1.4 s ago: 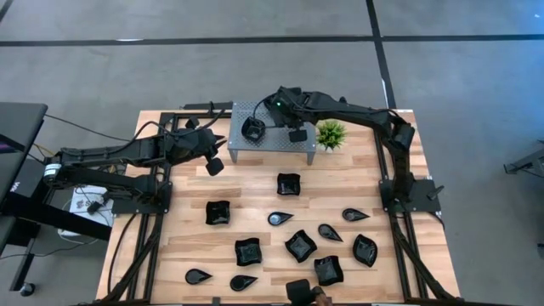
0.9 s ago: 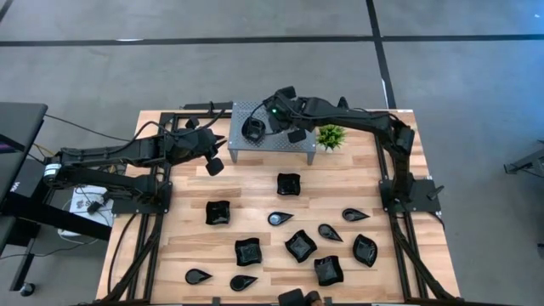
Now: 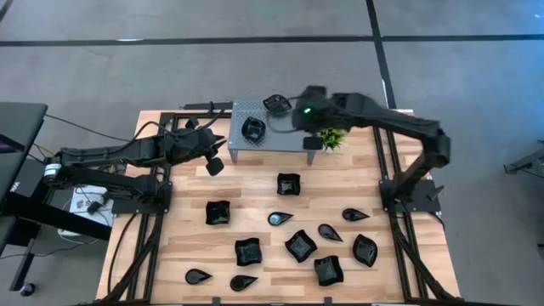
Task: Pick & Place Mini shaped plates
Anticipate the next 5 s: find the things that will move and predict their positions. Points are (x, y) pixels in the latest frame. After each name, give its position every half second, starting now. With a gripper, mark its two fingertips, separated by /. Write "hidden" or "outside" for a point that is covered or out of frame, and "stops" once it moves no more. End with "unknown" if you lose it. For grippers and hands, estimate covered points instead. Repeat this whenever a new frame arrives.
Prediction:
black leaf-shaped dish: (277, 105) (277, 104) (278, 104) (278, 104) (268, 114) (256, 125) stops
robot's left gripper: (224, 138)/(226, 141) (224, 138)/(226, 141) (224, 138)/(226, 141) (225, 138)/(226, 141) (224, 138)/(226, 141) (224, 138)/(226, 141) (224, 138)/(226, 141) (225, 140)/(227, 143) (233, 176)/(233, 180) (230, 196)/(229, 199) (241, 206)/(240, 212)
robot's right gripper: (302, 121)/(302, 117) (292, 121)/(292, 110) (287, 111)/(286, 99) (287, 110)/(287, 108) (276, 119)/(276, 119) (263, 135)/(263, 135) (261, 134)/(262, 131) (262, 148)/(263, 143) (292, 162)/(293, 158) (285, 176)/(286, 172) (281, 175)/(282, 171)

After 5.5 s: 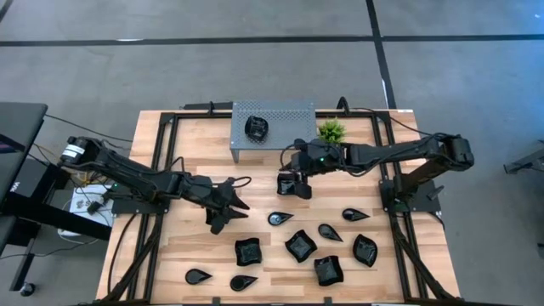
black leaf-shaped dish: (365, 250) (365, 250) hidden hidden hidden hidden hidden (344, 241) (343, 237) stops
robot's left gripper: (249, 210)/(248, 217) (248, 215)/(247, 221) (246, 223)/(245, 228) (247, 218)/(246, 224) (251, 207)/(251, 212) (252, 205)/(251, 211) (252, 205)/(252, 211) (251, 212)/(250, 218) stops
robot's right gripper: (279, 178)/(279, 173) (290, 227)/(286, 215) (330, 249)/(331, 238) (360, 261)/(366, 251) (362, 264)/(367, 255) (359, 263)/(359, 262) (312, 226)/(312, 225) (324, 232)/(325, 231) (347, 254)/(350, 246) (343, 258)/(343, 249) (340, 250)/(341, 244)

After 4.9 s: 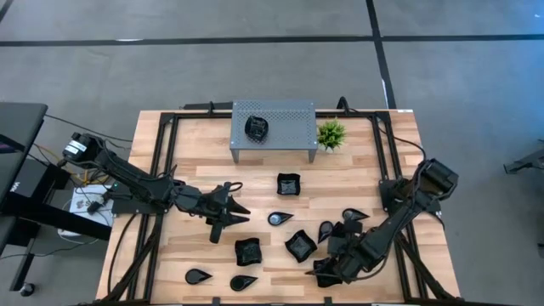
black leaf-shaped dish: (342, 237) (336, 240) (307, 203) (274, 149) (257, 123) (257, 126) stops
black teardrop dish: (325, 231) (314, 230) stops
robot's left gripper: (251, 214)/(250, 220) (251, 214)/(250, 220) (251, 214)/(250, 220) (251, 213)/(250, 219) (249, 214)/(248, 220) (246, 222)/(244, 229) (246, 222)/(244, 229) (251, 217)/(249, 223) (246, 223)/(246, 229) (222, 233)/(222, 238) (224, 223)/(225, 228)
robot's right gripper: (340, 251)/(341, 243) (339, 246)/(339, 245) (308, 210)/(308, 210) (269, 154)/(269, 154) (254, 130)/(254, 130) (254, 134)/(256, 129) (276, 174)/(277, 167) (320, 218)/(318, 211) (309, 222)/(307, 216) (307, 216)/(306, 210) (307, 216)/(306, 210)

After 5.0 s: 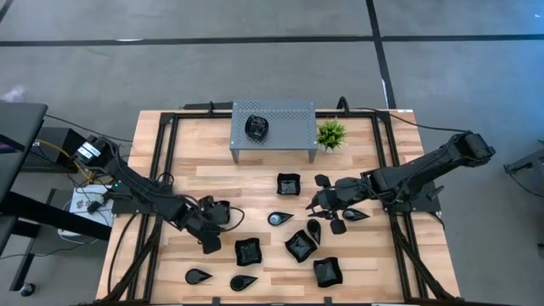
black square dish: (218, 212) (218, 212) (235, 214) (268, 174) (281, 125) (281, 126) (279, 121) stops
robot's left gripper: (224, 223)/(225, 228) (220, 220)/(221, 225) (231, 227)/(231, 227) (271, 181)/(271, 181) (283, 136)/(283, 137) (283, 135)/(283, 135) (279, 126)/(280, 128) (290, 152)/(291, 156) (289, 201)/(288, 206) (286, 192)/(285, 201) (288, 199)/(288, 199)
robot's right gripper: (307, 216)/(306, 210) (308, 216)/(306, 210) (308, 216)/(306, 210) (306, 216)/(305, 210) (307, 216)/(305, 210) (307, 216)/(305, 210) (307, 216)/(305, 210) (307, 216)/(305, 210) (323, 218)/(321, 213) (322, 213)/(322, 208) (322, 213)/(322, 207)

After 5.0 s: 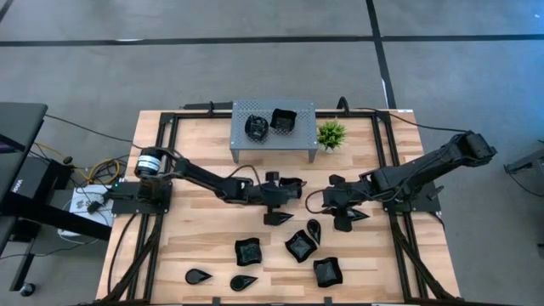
black square dish: (290, 188) (280, 136) (282, 125) (284, 116) stops
black square dish: (301, 246) (301, 246) (301, 246) (301, 246) (301, 246) (301, 246) (302, 246) (301, 242) (295, 237) (286, 233) (281, 156)
robot's left gripper: (288, 199)/(288, 199) (281, 148)/(281, 148) (278, 124)/(278, 124) (281, 126)/(281, 127) (290, 141)/(290, 146) (281, 230)/(278, 237) (293, 244)/(289, 253) (291, 247)/(289, 252) (290, 250)/(290, 250) (274, 242)/(274, 242) (273, 169)/(273, 169)
robot's right gripper: (322, 213)/(322, 207) (318, 209)/(318, 204) (316, 197)/(316, 192) stops

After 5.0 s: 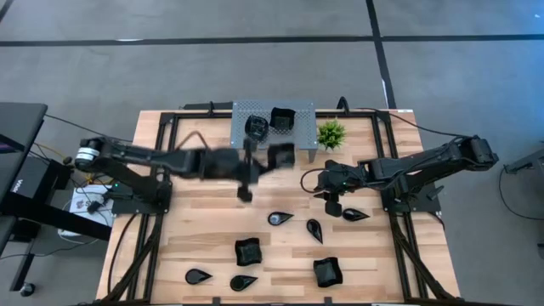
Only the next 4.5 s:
black square dish: (281, 156) (278, 109) (282, 113) stops
black square dish: (248, 252) (248, 252) (248, 252) (248, 252) (248, 252) (248, 252) (248, 252) (248, 252) (248, 252) (259, 251)
robot's left gripper: (273, 169)/(273, 169) (273, 122)/(273, 122) (276, 125)/(276, 126) (281, 133)/(281, 138) (280, 236)/(279, 241) (259, 265)/(259, 273) (259, 262)/(259, 270) (254, 259)/(254, 268) (253, 259)/(253, 268) (254, 261)/(254, 261)
robot's right gripper: (313, 196)/(313, 190) (313, 195)/(313, 190) (313, 195)/(313, 190) (313, 195)/(313, 190) (313, 195)/(313, 190) (313, 196)/(313, 190) (314, 204)/(314, 199) (316, 212)/(316, 206) stops

